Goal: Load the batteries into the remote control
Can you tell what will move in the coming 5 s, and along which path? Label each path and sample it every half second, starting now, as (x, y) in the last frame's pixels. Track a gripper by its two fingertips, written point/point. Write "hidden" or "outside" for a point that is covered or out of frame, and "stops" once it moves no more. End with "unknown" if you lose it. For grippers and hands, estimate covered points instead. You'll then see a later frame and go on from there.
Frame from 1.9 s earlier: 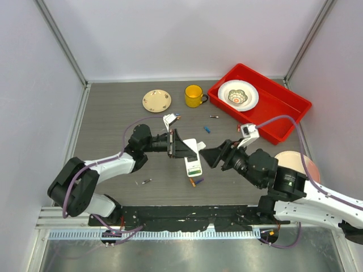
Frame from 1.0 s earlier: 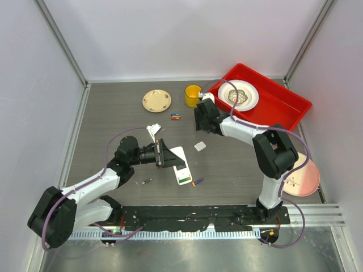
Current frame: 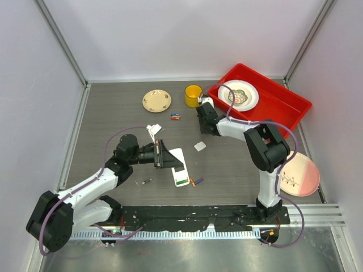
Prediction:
white remote control: (179, 167) (179, 167) (179, 167) (182, 166) (183, 168) (184, 172) (185, 174) (186, 176) stops
robot's left gripper: (182, 164)/(183, 163) (182, 164)/(183, 163) (182, 164)/(183, 163) (184, 162)/(184, 161) (189, 164)/(190, 163) (189, 173)/(189, 173) (190, 173)/(190, 173) (192, 176)/(192, 176) stops
robot's right gripper: (205, 129)/(210, 128) (206, 130)/(210, 129) (210, 133)/(212, 133) (203, 129)/(206, 128) (203, 176)/(205, 174) (191, 185)/(192, 182) (190, 191)/(191, 188) (192, 191)/(192, 188) (189, 192)/(189, 189) stops

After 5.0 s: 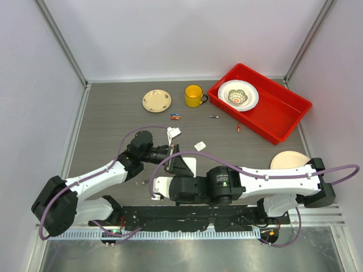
white remote control: (188, 176) (190, 175) (191, 173) (193, 173) (196, 165) (191, 155) (186, 153) (184, 154) (184, 153) (181, 150) (179, 147)
blue battery: hidden hidden hidden (195, 186) (200, 176) (198, 163) (195, 161) (193, 161) (193, 161) (191, 157) (189, 154)
green battery: hidden hidden hidden (194, 189) (199, 179) (199, 166) (195, 164) (194, 164) (194, 163) (192, 159) (191, 156)
robot's left gripper: (193, 175)/(194, 175) (195, 173)/(195, 173) (196, 172)/(196, 171) (198, 171)/(198, 171) (199, 160)/(199, 160) (192, 148)/(192, 148) (187, 148)/(187, 148) (186, 148)/(186, 148) (186, 148)/(186, 148) (182, 146)/(182, 145) (180, 142)/(180, 141)
robot's right gripper: (187, 191)/(188, 187) (186, 191)/(186, 185) (182, 192)/(184, 183) (176, 176)/(183, 163) (204, 160)/(216, 155) (205, 162)/(217, 159) (208, 155)/(220, 154) (201, 154)/(212, 154) (198, 155)/(209, 154) (202, 143)/(213, 146) (191, 148)/(200, 152)

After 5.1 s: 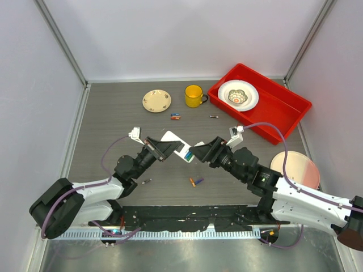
white remote control: (178, 147) (177, 146) (177, 146) (176, 146) (175, 145) (173, 143) (173, 143) (174, 146) (174, 150) (175, 157) (175, 162)
blue battery: (189, 154) (188, 154) (187, 153) (186, 153) (185, 151) (184, 150) (184, 150) (183, 153) (182, 158) (180, 167) (179, 173)
green battery: (191, 156) (190, 156) (189, 155) (188, 155) (187, 154) (186, 152) (185, 152) (185, 155) (184, 160) (182, 169) (180, 175)
robot's left gripper: (180, 142)/(180, 141) (179, 141)/(179, 141) (178, 141)/(178, 140) (177, 140)/(177, 140) (175, 139)/(176, 138) (176, 139)/(176, 138) (175, 137)/(175, 136) (176, 139)/(176, 138) (176, 146)/(176, 145) (178, 157)/(178, 156) (178, 157)/(177, 156)
robot's right gripper: (190, 148)/(198, 151) (191, 149)/(197, 152) (189, 149)/(192, 151) (187, 149)/(190, 150) (185, 147)/(189, 148) (185, 148)/(189, 148) (183, 146)/(188, 146) (186, 144)/(198, 143) (196, 146)/(214, 145) (196, 147)/(212, 141) (195, 151)/(208, 144)

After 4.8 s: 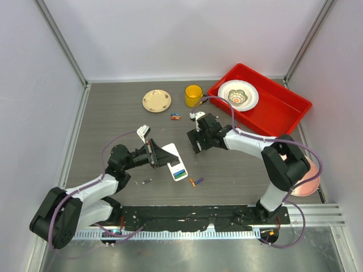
white battery cover: (200, 146) (200, 146) hidden hidden hidden hidden hidden (208, 119) hidden hidden hidden
robot's right gripper: (194, 149)/(208, 142) (196, 150)/(208, 144) (197, 149)/(206, 145) (197, 151)/(207, 146) (197, 150)/(202, 148) (197, 144)/(207, 142) (205, 118)/(218, 120) (201, 115)/(214, 117) (201, 120)/(214, 122) stops

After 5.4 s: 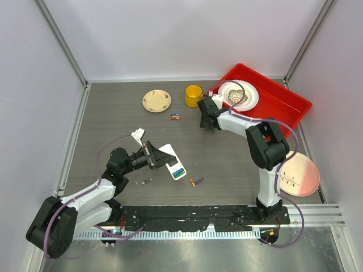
white remote control: (172, 162) (178, 157) (184, 156) stops
blue battery: (178, 172) (184, 166) (190, 164) (193, 166) (194, 166) hidden hidden hidden hidden hidden hidden
green battery: (179, 174) (186, 169) (191, 167) (195, 169) (195, 168) hidden hidden hidden hidden hidden hidden
robot's left gripper: (175, 157)/(175, 156) (176, 153)/(176, 151) (188, 153)/(188, 152) (190, 153)/(191, 151) (190, 152)/(191, 151) (188, 152)/(189, 151) stops
robot's right gripper: (206, 126)/(215, 127) (204, 134)/(215, 132) (199, 165)/(209, 159) (195, 172)/(205, 165) (196, 172)/(205, 164) (193, 171)/(202, 163) stops

